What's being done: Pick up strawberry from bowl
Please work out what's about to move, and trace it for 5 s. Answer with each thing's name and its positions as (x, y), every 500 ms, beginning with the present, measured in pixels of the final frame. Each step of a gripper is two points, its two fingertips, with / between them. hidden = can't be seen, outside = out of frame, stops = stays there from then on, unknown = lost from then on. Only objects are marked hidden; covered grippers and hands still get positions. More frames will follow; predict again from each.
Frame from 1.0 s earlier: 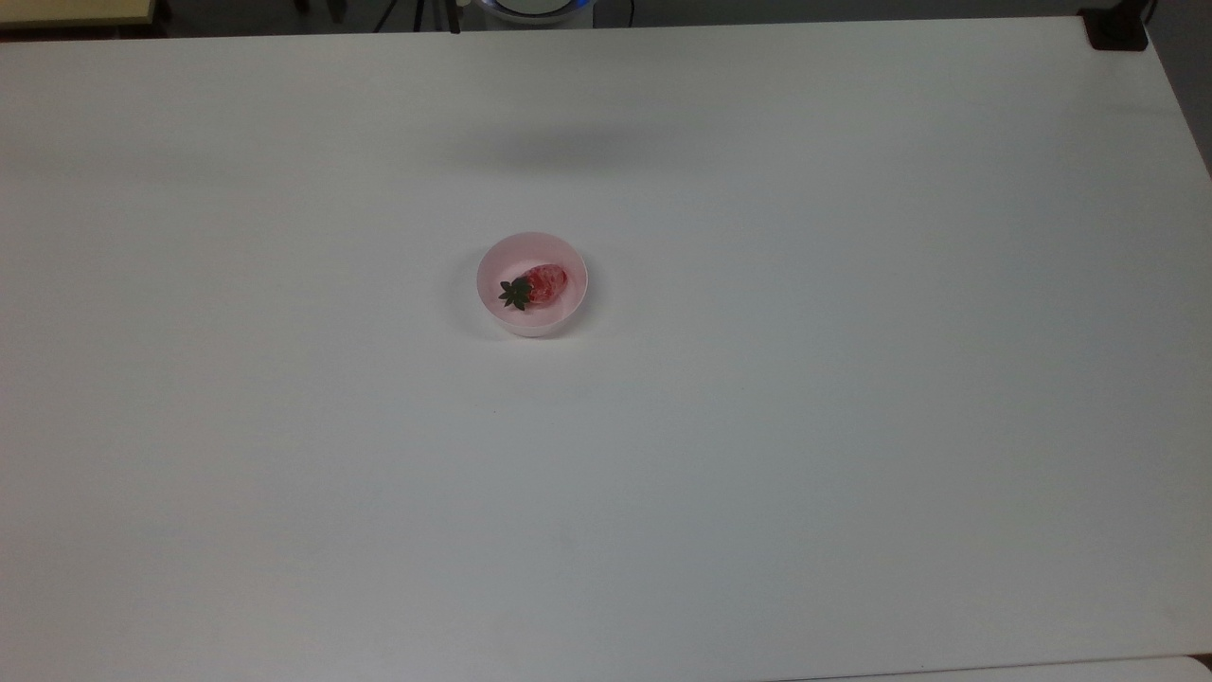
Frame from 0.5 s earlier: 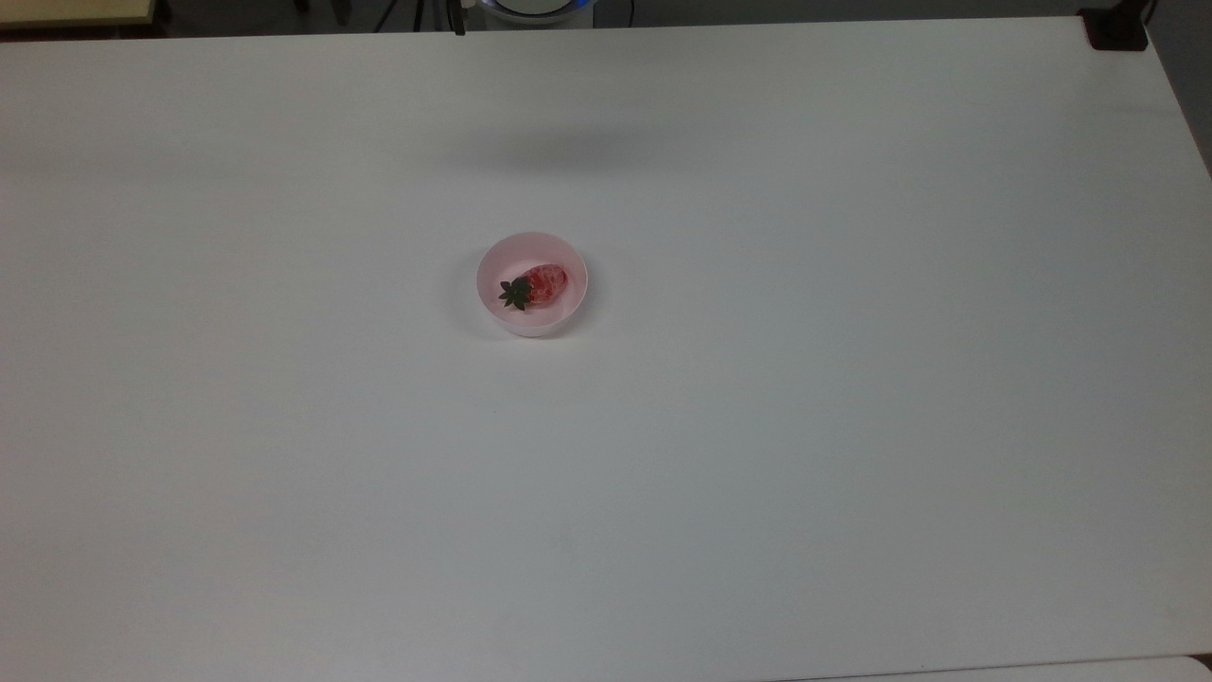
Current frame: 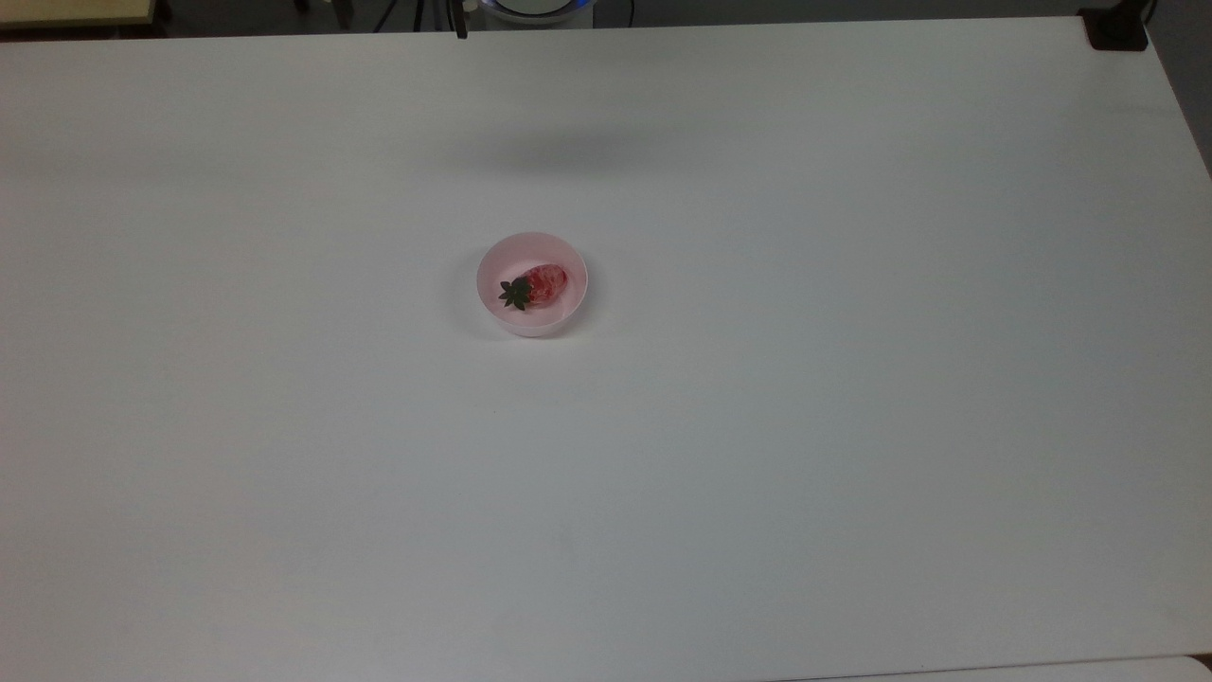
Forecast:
red toy strawberry: (534, 288) (534, 288) (534, 288) (534, 288) (535, 288) (536, 290) (494, 276) (381, 226) (336, 239) (351, 268) (360, 265)
black robot gripper: (345, 27)/(462, 36) (354, 131)/(466, 120) (450, 229)/(534, 225) (513, 256)/(580, 272) (510, 273)/(572, 290) (511, 286)/(561, 301) (475, 274)/(515, 283) (364, 226)/(402, 231) (312, 236)/(358, 241) (299, 215)/(378, 226) (288, 140)/(390, 161)

